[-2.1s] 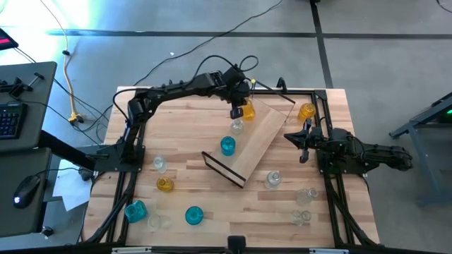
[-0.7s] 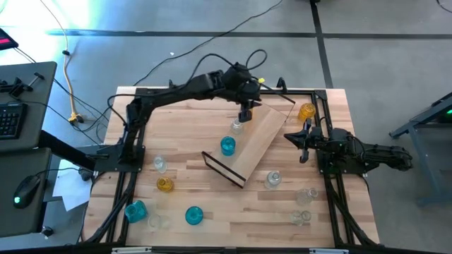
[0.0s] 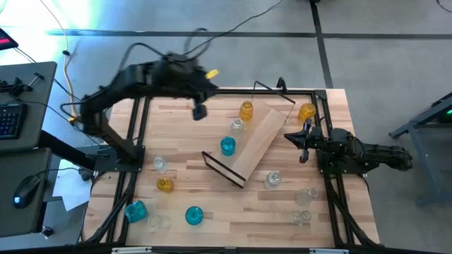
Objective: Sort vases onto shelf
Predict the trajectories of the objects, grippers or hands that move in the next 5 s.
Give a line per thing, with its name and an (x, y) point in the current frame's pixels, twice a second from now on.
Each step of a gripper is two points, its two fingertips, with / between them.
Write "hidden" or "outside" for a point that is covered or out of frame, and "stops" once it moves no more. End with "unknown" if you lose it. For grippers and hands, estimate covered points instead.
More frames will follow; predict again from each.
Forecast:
robot's left gripper: (216, 87)/(217, 91) (167, 81)/(169, 84) (151, 99)/(154, 102) (167, 116)/(169, 119) (183, 112)/(185, 115) (188, 125)/(189, 128) (195, 123)/(197, 126) (188, 98)/(191, 100) stops
robot's right gripper: (284, 135)/(284, 135) (291, 128)/(291, 128) (303, 131)/(303, 131) (281, 124)/(281, 124) (281, 109)/(281, 109) (303, 109)/(303, 109) (318, 107)/(318, 107) (316, 112)/(316, 111) (312, 112)/(312, 112) (308, 115)/(310, 110) (309, 118)/(311, 113)

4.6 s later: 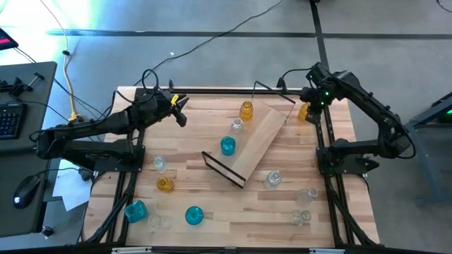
ribbed amber glass vase: (307, 112) (307, 112) (307, 112) (307, 112) (307, 112) (307, 112) (307, 112) (308, 114) (311, 120) (312, 124) (313, 125)
robot's right gripper: (307, 114)/(309, 109) (310, 119)/(311, 114) (309, 114)/(311, 109) (308, 113)/(309, 109) (305, 110)/(307, 106) (304, 111)/(306, 106) (304, 112)/(307, 108) (305, 113)/(308, 109) (313, 122)/(316, 118) (313, 124)/(316, 121) (310, 125)/(313, 122)

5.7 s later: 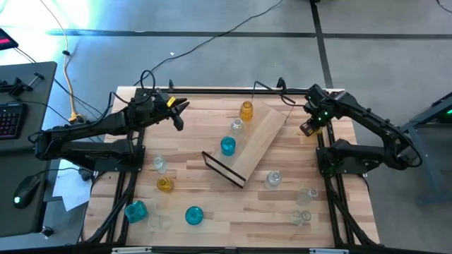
ribbed amber glass vase: (313, 126) (314, 128) (314, 130) (315, 131) (313, 134) (305, 138) (289, 133) (280, 121) (272, 116) (265, 121) (262, 123)
robot's left gripper: (188, 99)/(190, 102) (188, 99)/(190, 102) (188, 99)/(190, 102) (189, 101)/(190, 104) (189, 101)/(190, 104) (189, 101)/(190, 104) (193, 110)/(194, 113) stops
robot's right gripper: (311, 128)/(314, 127) (312, 130)/(315, 128) (314, 133)/(318, 132) (314, 132)/(316, 131) (316, 134)/(317, 134) (311, 137)/(312, 136) (294, 136)/(294, 135) (285, 117)/(285, 117) (276, 120)/(276, 118) (270, 122)/(270, 120) (265, 122)/(266, 121)

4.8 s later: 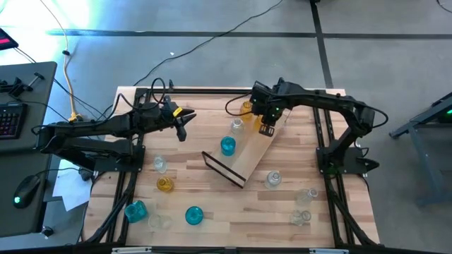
robot's right gripper: (265, 123)/(266, 121) (265, 123)/(265, 122) (264, 124)/(265, 122) (263, 125)/(264, 123) (263, 126)/(264, 124) (263, 127)/(264, 123) (260, 124)/(261, 120) (260, 119)/(261, 115) (257, 118)/(259, 115) (258, 118)/(260, 114) (264, 115)/(265, 113)

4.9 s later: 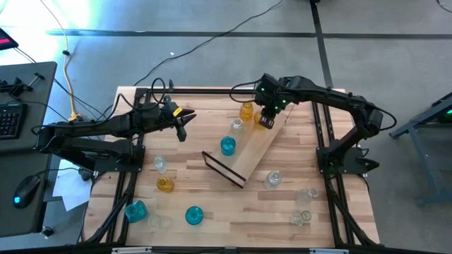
robot's left gripper: (195, 111)/(197, 114) (195, 111)/(197, 114) (195, 111)/(197, 114) (195, 111)/(197, 114) (195, 112)/(197, 115) (195, 112)/(197, 115) (193, 118)/(194, 121) (198, 128)/(198, 131) (199, 138)/(199, 142) stops
robot's right gripper: (263, 116)/(264, 113) (262, 116)/(262, 115) (260, 115)/(260, 115) (259, 113)/(259, 113) (259, 113)/(259, 113) (261, 113)/(261, 113) (277, 138)/(277, 138) (291, 158)/(291, 158) (299, 170)/(299, 170) (307, 182)/(307, 182) (315, 190)/(315, 190)

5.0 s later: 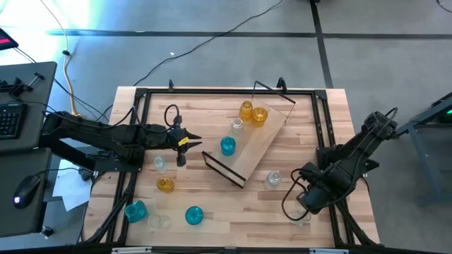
robot's right gripper: (315, 190)/(315, 190) (310, 190)/(311, 190) (307, 198)/(315, 193) (305, 196)/(313, 191) (304, 198)/(312, 194) (305, 200)/(312, 195) (312, 197)/(314, 195) (309, 191)/(309, 191) (301, 182)/(301, 182) (303, 184)/(303, 184) (304, 173)/(304, 173)

